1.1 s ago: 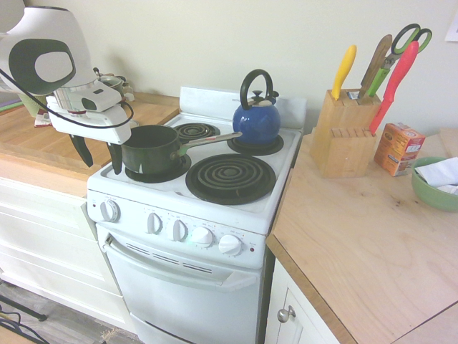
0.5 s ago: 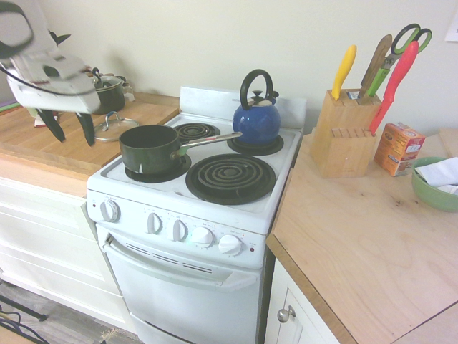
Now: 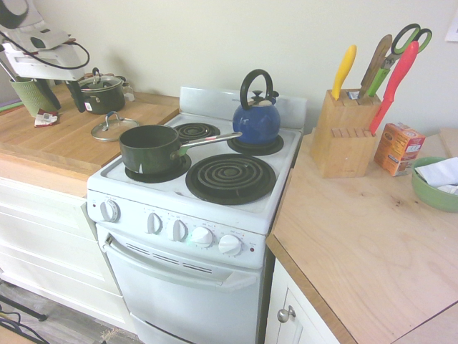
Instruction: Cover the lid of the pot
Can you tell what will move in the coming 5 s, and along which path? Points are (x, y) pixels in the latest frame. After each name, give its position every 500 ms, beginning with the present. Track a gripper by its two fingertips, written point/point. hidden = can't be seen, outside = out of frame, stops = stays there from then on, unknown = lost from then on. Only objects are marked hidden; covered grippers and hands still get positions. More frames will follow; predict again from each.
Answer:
glass pot lid: (115, 128) (115, 128) (115, 128) (115, 128) (115, 128) (115, 128) (116, 123) (117, 101) (119, 80) (134, 87) (134, 116)
gripper: (77, 110)/(54, 108) (102, 108)/(84, 104) (121, 111)/(105, 108) (126, 120)/(109, 117) (123, 121)/(106, 119) (121, 122)/(112, 121) (119, 122)/(118, 122) (118, 111)/(118, 111) (117, 73)/(117, 73) (136, 71)/(136, 71) (134, 105)/(134, 105)

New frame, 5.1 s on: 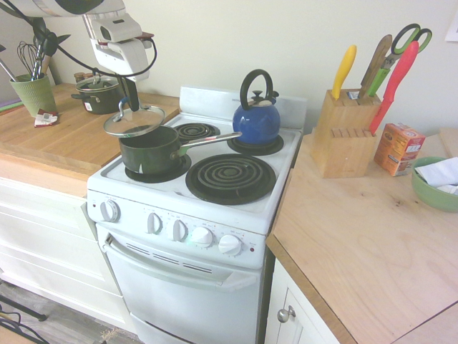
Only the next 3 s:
glass pot lid: (134, 120) (145, 117) (155, 115) (155, 122) (149, 130) (146, 136) (146, 136)
gripper: (135, 108)/(135, 108) (145, 112)/(145, 112) (158, 104)/(158, 104) (157, 110)/(157, 110) (150, 119)/(150, 119) (148, 126)/(148, 126) (148, 126)/(148, 126)

